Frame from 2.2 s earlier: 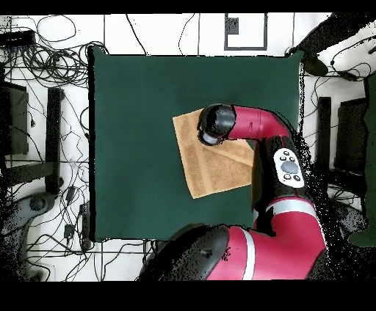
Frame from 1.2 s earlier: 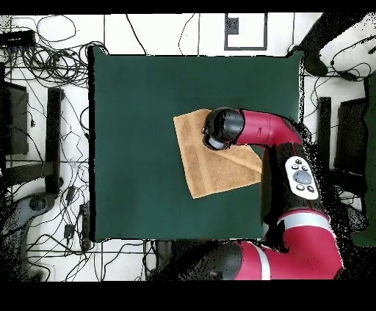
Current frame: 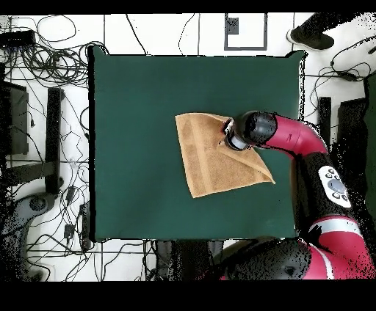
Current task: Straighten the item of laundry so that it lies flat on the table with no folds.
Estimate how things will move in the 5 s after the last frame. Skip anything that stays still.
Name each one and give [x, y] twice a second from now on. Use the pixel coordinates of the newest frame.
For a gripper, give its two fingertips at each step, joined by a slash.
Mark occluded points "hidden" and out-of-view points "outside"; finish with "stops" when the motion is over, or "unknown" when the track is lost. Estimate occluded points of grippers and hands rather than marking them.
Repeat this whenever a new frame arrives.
gripper: [233, 135]/[233, 135] [228, 132]/[228, 132] [226, 132]/[226, 132] [227, 130]/[227, 130] [234, 126]/[234, 126] [242, 119]/[242, 119] [237, 115]/[246, 121] [238, 109]/[247, 115] [243, 104]/[253, 110] [242, 106]/[252, 112] [238, 110]/[248, 116]

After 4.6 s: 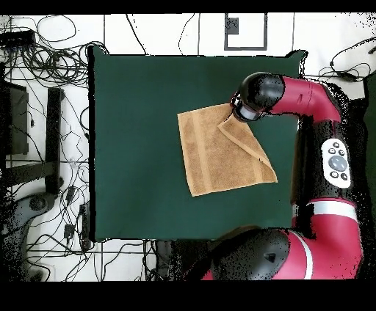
gripper: [241, 108]/[251, 113] [237, 112]/[247, 117] [234, 117]/[244, 122] [231, 121]/[241, 126] [227, 124]/[237, 129] [226, 124]/[236, 129] [227, 122]/[237, 127] [226, 118]/[236, 124] [223, 119]/[234, 124] [222, 120]/[233, 125] [224, 125]/[234, 130]

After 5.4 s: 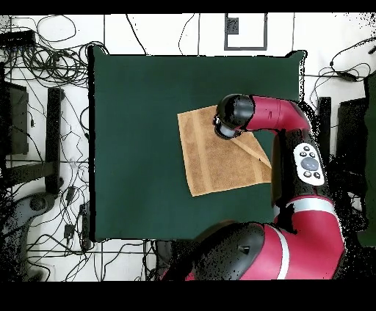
gripper: [224, 125]/[234, 130] [224, 124]/[234, 129] [227, 126]/[232, 128] [230, 127]/[230, 127] [232, 127]/[232, 127] [251, 127]/[251, 127] [273, 124]/[283, 131] [275, 125]/[286, 132] [267, 132]/[277, 139] [255, 142]/[266, 149] [247, 147]/[257, 153]

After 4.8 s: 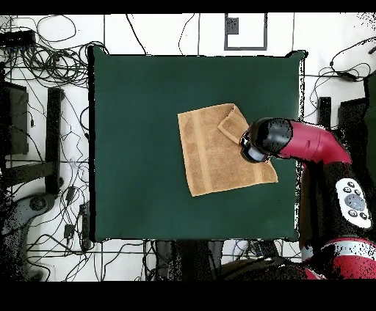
gripper: [251, 146]/[261, 152] [243, 146]/[253, 152] [235, 143]/[245, 149] [229, 142]/[239, 148] [231, 145]/[241, 150] [231, 149]/[240, 154] stops

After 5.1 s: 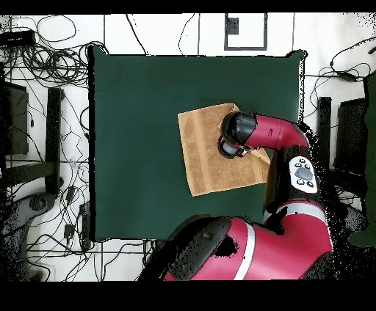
tan towel: [222, 151] [222, 151] [220, 151] [217, 149] [209, 144] [201, 140] [199, 140] stops
gripper: [229, 149]/[238, 154] [229, 149]/[238, 155] [228, 149]/[237, 155] [225, 147]/[234, 154] [217, 143]/[226, 150] [207, 138]/[214, 146] [206, 138]/[213, 146] [206, 139]/[213, 148] [206, 142]/[212, 151] [205, 144]/[212, 152] [204, 147]/[210, 156]

